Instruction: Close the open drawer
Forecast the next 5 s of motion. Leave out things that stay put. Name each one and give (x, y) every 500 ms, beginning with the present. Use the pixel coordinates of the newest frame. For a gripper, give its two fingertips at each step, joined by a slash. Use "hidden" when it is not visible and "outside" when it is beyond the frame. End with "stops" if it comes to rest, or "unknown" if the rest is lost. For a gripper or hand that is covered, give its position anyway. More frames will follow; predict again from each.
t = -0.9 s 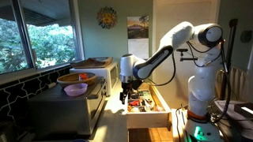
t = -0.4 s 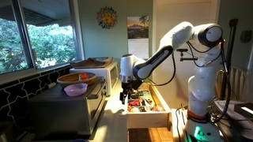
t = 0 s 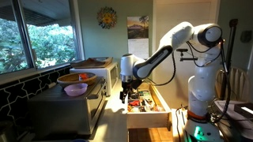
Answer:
wooden drawer with utensils: (144, 104) (144, 104) (144, 104) (144, 104) (144, 104) (144, 104) (144, 104) (144, 104) (144, 104) (142, 104) (133, 104)
gripper: (129, 97)/(124, 103) (134, 90)/(128, 94) (145, 86)/(139, 88) (156, 86)/(149, 87) (159, 87)/(151, 88) (159, 85)/(152, 87) (163, 85)/(158, 86) (164, 89)/(163, 89) (161, 93)/(161, 93) (158, 94)/(158, 94) (150, 95)/(150, 95)

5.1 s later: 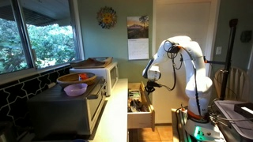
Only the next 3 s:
wooden drawer with utensils: (132, 104) (120, 104) (117, 104) (114, 104) stops
gripper: (148, 95)/(148, 95) (137, 97)/(137, 97) (134, 100)/(134, 100) (145, 98)/(145, 98) (154, 94)/(152, 95) (152, 86)/(148, 89) (155, 88)/(153, 91)

